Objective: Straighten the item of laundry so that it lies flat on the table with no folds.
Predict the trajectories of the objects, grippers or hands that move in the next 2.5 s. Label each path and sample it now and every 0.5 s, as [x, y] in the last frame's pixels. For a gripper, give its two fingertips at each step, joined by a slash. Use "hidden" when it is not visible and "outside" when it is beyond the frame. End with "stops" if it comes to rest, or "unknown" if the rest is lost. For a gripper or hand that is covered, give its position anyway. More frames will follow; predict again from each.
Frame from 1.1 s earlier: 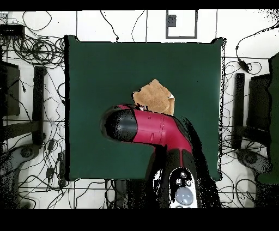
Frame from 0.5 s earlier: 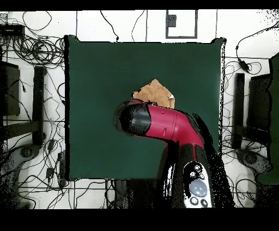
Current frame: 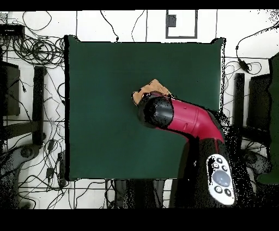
gripper: [156, 95]/[166, 96] [166, 84]/[175, 85] [165, 82]/[175, 82] [163, 83]/[172, 83] [160, 87]/[168, 87] [160, 87]/[169, 87]

